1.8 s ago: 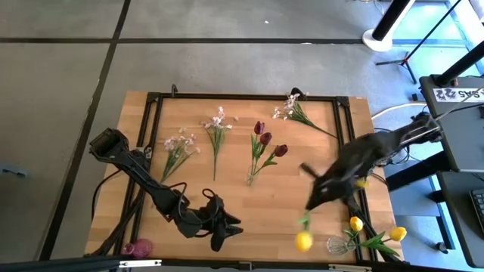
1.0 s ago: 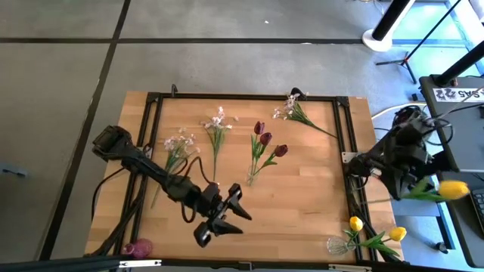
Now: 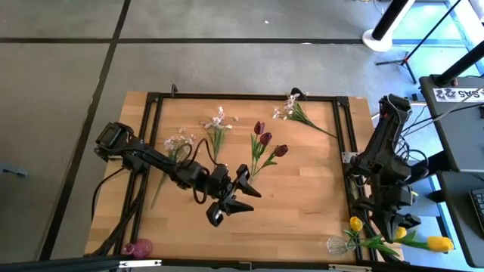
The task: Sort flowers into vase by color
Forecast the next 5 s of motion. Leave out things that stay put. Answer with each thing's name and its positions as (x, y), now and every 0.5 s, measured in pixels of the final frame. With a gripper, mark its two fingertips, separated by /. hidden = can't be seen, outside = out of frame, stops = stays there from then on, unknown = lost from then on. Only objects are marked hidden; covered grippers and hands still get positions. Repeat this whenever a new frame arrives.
yellow tulip: (408, 243) (397, 255) (385, 259) (372, 256) (367, 253) (358, 245) (354, 243) stops
clear ribbed glass vase: (339, 246) (339, 246) (339, 246) (339, 246) (339, 246) (332, 240) (330, 238) stops
yellow tulip: (352, 232) (352, 233) (351, 236) (351, 235) (347, 229) (340, 209) (340, 209) (341, 215) (343, 220) stops
yellow tulip: (378, 241) (379, 243) (380, 243) (380, 243) (378, 242) (369, 233) stops
robot's left gripper: (260, 198)/(253, 209) (258, 203)/(251, 214) (258, 205)/(250, 217) (256, 209)/(248, 220) (266, 192)/(262, 201) (243, 185)/(235, 192) (235, 160)/(232, 166) (235, 157)/(234, 161) (232, 137)/(235, 139) (214, 123)/(221, 124) (216, 133)/(224, 133)
robot's right gripper: (390, 244)/(390, 244) (382, 256)/(382, 256) (376, 261)/(375, 261) (377, 257)/(367, 253) (364, 239)/(352, 232) (352, 210)/(340, 196) (350, 208)/(338, 195) (352, 208)/(340, 196) (348, 165)/(341, 150) (343, 133)/(344, 116) (343, 129)/(346, 113)

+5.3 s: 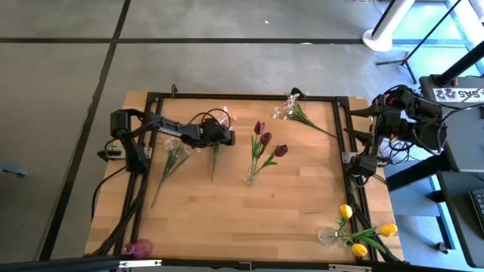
white blossom sprig: (218, 138) (219, 138) (210, 134) (178, 152) (126, 192) (115, 219) (124, 236) (124, 250) (124, 253) (123, 248) (124, 241)
robot's left gripper: (218, 137)/(225, 137) (226, 137)/(226, 137) (218, 133)/(218, 133) (190, 152)/(190, 153) (124, 205)/(124, 205) (115, 227)/(114, 227) (126, 237)/(126, 237) (117, 261)/(116, 261) (117, 270)/(117, 270) (115, 266)/(115, 266) (122, 251)/(120, 252)
robot's right gripper: (343, 129)/(345, 113) (342, 132)/(344, 116) (342, 131)/(345, 114) (345, 117)/(351, 102) (344, 121)/(350, 105) (343, 124)/(349, 108) (343, 122)/(350, 107) (343, 123)/(350, 107) (345, 121)/(351, 106) (341, 132)/(348, 116) (336, 144)/(344, 128)

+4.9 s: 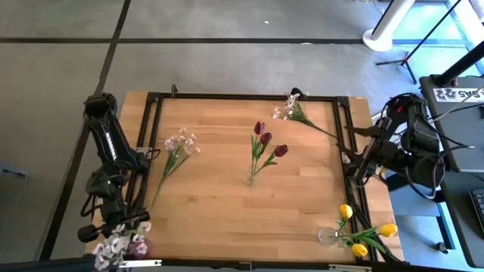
white blossom sprig: (123, 244) (129, 229) (125, 237) (121, 246) (121, 243) (121, 240) stops
robot's left gripper: (120, 254)/(120, 255) (128, 237)/(121, 239) (126, 243)/(115, 245) (126, 242)/(117, 245) (128, 221)/(121, 227) (137, 205)/(132, 211) (160, 171)/(158, 177) (167, 143)/(169, 148) (171, 132)/(176, 135) (176, 131)/(182, 132) (172, 136)/(179, 135)

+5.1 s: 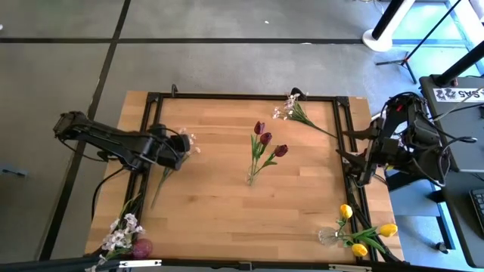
white blossom sprig: (175, 160) (175, 160) (174, 160) (174, 160) (182, 159) (201, 157) (191, 180) (166, 206) (142, 224) (118, 242) (109, 247)
robot's left gripper: (171, 139)/(177, 138) (167, 155)/(174, 154) (169, 160)/(176, 160) (165, 164)/(172, 164) (176, 163)/(176, 163) (202, 159)/(202, 159) (204, 179)/(204, 179) (154, 227)/(154, 227) (111, 247)/(111, 248) (122, 257)/(121, 257) (128, 257)/(127, 257)
robot's right gripper: (336, 150)/(340, 133) (329, 161)/(335, 141) (317, 158)/(324, 136) (313, 166)/(317, 143) (313, 158)/(320, 135) (313, 165)/(317, 141) (299, 179)/(303, 160) (301, 166)/(304, 158) stops

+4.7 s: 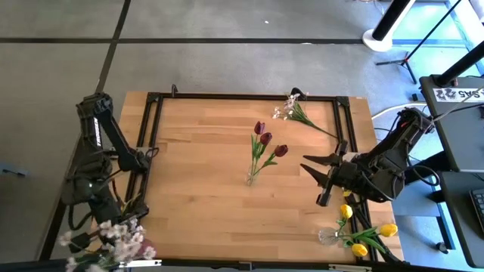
white blossom sprig: (108, 249) (109, 246) (110, 242) (114, 233) (115, 230) (115, 232) (107, 237) stops
robot's left gripper: (127, 258)/(127, 258) (128, 254)/(128, 254) (127, 248)/(127, 248) (135, 233)/(135, 234) (137, 230)/(137, 230) (132, 233)/(131, 234) (127, 237)/(124, 240) (119, 240)/(112, 245) (124, 228)/(121, 232) (115, 224)/(111, 229) (135, 183)/(134, 187)
robot's right gripper: (300, 164)/(303, 157) (301, 163)/(304, 156) (301, 163)/(304, 156) (301, 162)/(304, 155) (301, 161)/(305, 154) (302, 160)/(305, 154) (302, 159)/(305, 153) (303, 158)/(306, 151) stops

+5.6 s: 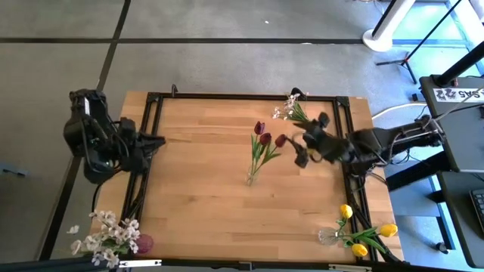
white blossom sprig: (299, 116) (299, 116) (299, 116) (299, 116) (299, 116) (298, 108) (293, 85) (288, 63) (271, 76) (257, 92) (256, 97)
robot's left gripper: (165, 140)/(166, 142) (185, 134)/(187, 136) (191, 128)/(193, 129) (188, 123)/(191, 123) (188, 124)/(191, 125) (193, 133)/(195, 134) (197, 148)/(199, 151) (198, 142)/(200, 145) (210, 111)/(215, 118) (209, 86)/(214, 96) (233, 98)/(237, 111)
robot's right gripper: (286, 138)/(293, 125) (296, 114)/(304, 103) (303, 115)/(311, 105) (296, 122)/(304, 114) (296, 121)/(304, 114) (297, 123)/(302, 119) (296, 106)/(297, 105) (280, 74)/(281, 73) (259, 86)/(259, 85) (244, 105)/(244, 105) (243, 112)/(243, 111)

